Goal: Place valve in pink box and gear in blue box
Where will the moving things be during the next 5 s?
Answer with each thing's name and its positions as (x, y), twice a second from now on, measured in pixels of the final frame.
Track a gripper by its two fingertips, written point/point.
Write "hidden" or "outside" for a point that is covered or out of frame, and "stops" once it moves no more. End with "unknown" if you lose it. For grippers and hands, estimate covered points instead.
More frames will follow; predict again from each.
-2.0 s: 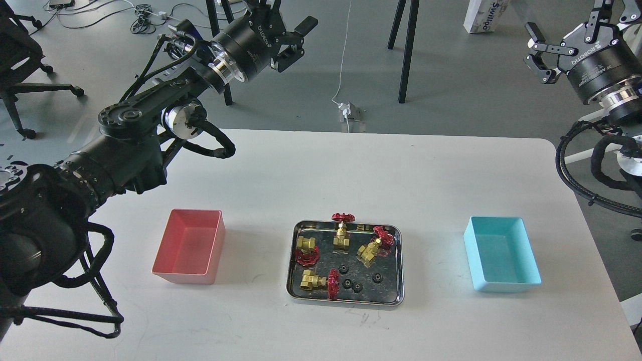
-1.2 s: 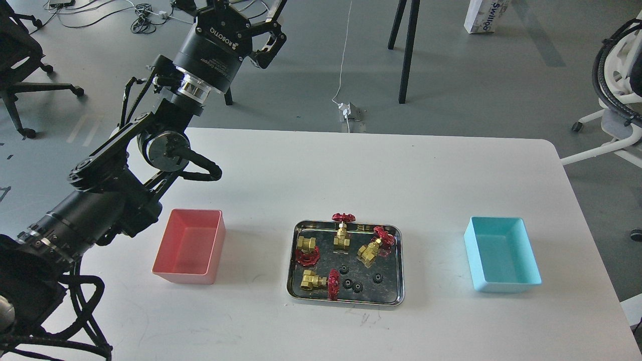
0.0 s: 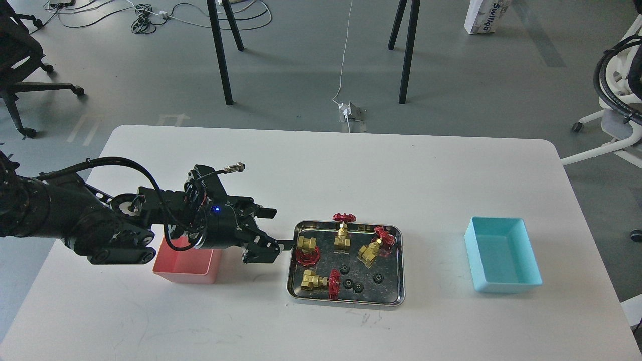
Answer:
brass valve with red handwheel: (307, 252) (307, 252) (308, 252) (308, 252) (308, 252) (308, 253) (308, 253) (313, 250) (312, 228) (236, 219) (205, 226)
robot's left gripper: (286, 244)/(268, 216) (292, 258)/(275, 233) (306, 258)/(289, 232) (313, 256)/(296, 231) (316, 255)/(302, 233) (316, 258)/(303, 240) (309, 254)/(300, 241) (309, 250)/(306, 247) (314, 223)/(311, 220) (222, 200)/(219, 197) (203, 231)/(199, 228)

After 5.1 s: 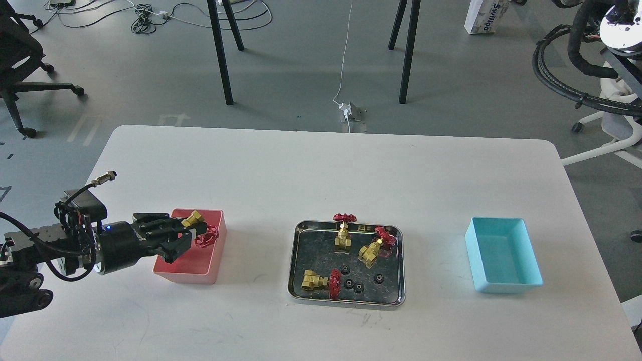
brass valve with red handwheel: (201, 229) (194, 225) (199, 232) (196, 235) (196, 238) (198, 244) stops
robot's left gripper: (196, 227)/(192, 224) (179, 220)/(175, 218) (194, 230)/(190, 227) (191, 235)/(186, 231) (196, 242)/(176, 227) (204, 151)/(179, 142) outside outside outside/(198, 9) outside/(205, 12) outside/(204, 20)
robot's right gripper: outside outside outside outside outside outside (463, 12)/(460, 62) (381, 208)/(418, 192) (373, 261)/(387, 243) (375, 281)/(389, 264) (374, 276)/(389, 261)

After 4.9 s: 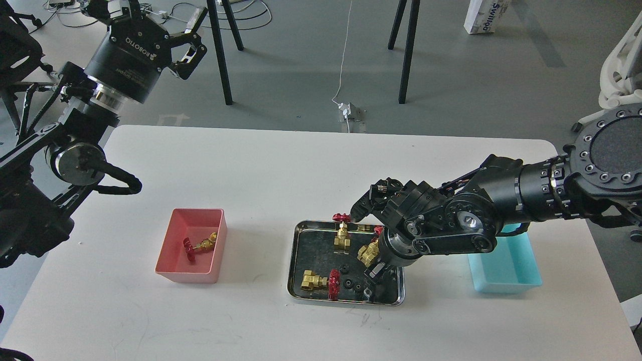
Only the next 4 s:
small black gear: (377, 278) hidden hidden hidden hidden hidden hidden hidden (483, 243)
robot's left gripper: outside/(204, 19) outside/(204, 24) outside/(202, 28) outside/(202, 32) outside/(203, 39) outside/(206, 41) outside/(210, 41) (179, 1)/(225, 45) (179, 3)/(224, 46)
robot's right gripper: (375, 274)/(390, 259) (372, 281)/(387, 266) (373, 284)/(387, 271) (374, 287)/(387, 273) (374, 284)/(381, 277) (372, 278)/(376, 274) (407, 249)/(412, 246) (485, 228)/(493, 226) (482, 228)/(519, 223)

